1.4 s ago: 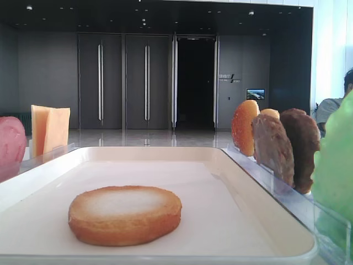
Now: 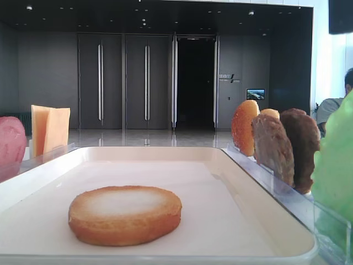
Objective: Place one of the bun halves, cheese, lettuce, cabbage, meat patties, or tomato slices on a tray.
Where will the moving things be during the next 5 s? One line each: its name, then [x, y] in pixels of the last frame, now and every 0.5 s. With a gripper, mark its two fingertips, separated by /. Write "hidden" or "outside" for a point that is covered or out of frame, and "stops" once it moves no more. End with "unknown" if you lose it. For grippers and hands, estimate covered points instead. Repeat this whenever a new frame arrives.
green lettuce leaf: [339, 168] [338, 166] [337, 165] [333, 158] [338, 162] [313, 74] [291, 56] [139, 18] [107, 17] [85, 9] [93, 19]
robot's right gripper: outside [332, 81]/outside outside outside outside [321, 10]/[324, 12] outside outside outside outside outside

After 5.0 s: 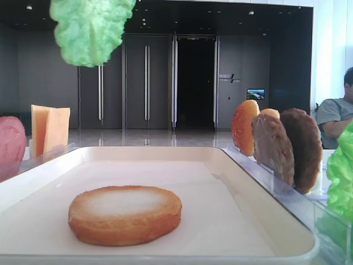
green lettuce leaf: [93, 19] [54, 80] [42, 116] [53, 134] [63, 152] [74, 164] [92, 173] [104, 172] [104, 176] [111, 185] [118, 195]
flat toasted bun half: [125, 215] [125, 215] [125, 215] [125, 215] [125, 215] [125, 215] [126, 215] [135, 215] stops
robot's right gripper: outside [66, 19]/[68, 24] [60, 74]/[63, 78] [72, 82]/[75, 86] [96, 103]/[99, 106] [103, 112]/[106, 116] [121, 125]/[124, 128] [129, 126]/[132, 129] [131, 128]/[133, 131] [137, 138]/[142, 143] [127, 127]/[154, 156]

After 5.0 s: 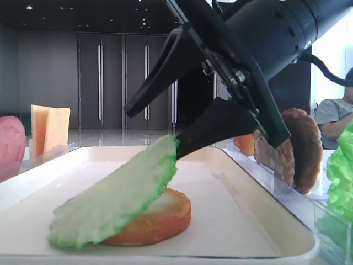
green lettuce leaf: [118, 195] [119, 202] [121, 208] [121, 211] stops
robot's right gripper: [126, 126]/[156, 157] [126, 131]/[176, 178] [147, 110]/[197, 152] [201, 72]/[248, 97] [286, 55]/[329, 58] outside outside outside outside stops

